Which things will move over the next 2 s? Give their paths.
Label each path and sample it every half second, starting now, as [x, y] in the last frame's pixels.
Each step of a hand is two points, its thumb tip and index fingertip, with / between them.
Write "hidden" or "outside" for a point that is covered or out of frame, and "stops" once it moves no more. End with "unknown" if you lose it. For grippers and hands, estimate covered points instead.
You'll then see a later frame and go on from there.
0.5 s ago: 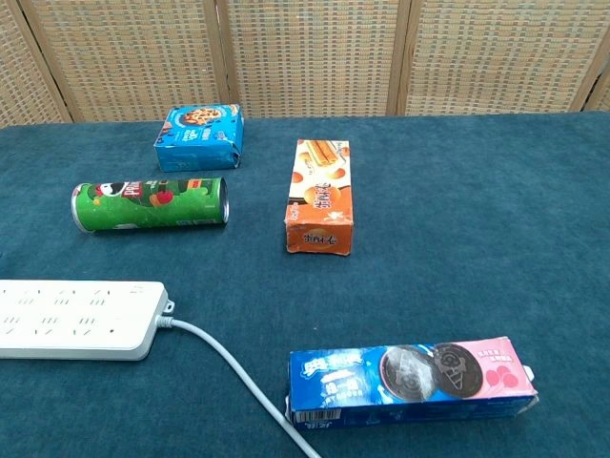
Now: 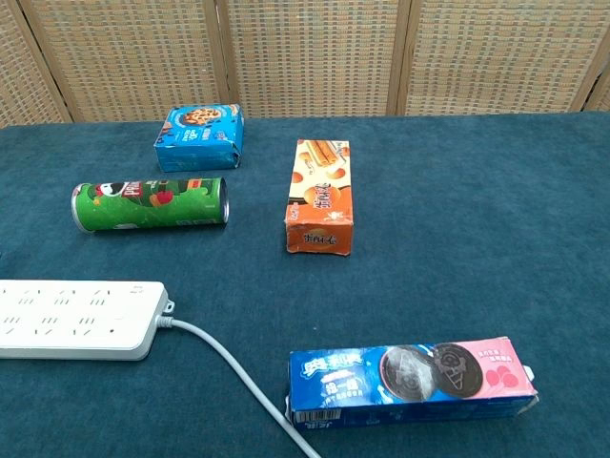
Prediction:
robot hand: outside [0, 256]/[48, 221] [45, 311]/[107, 309] [58, 310]/[115, 311] [66, 311]/[123, 309]

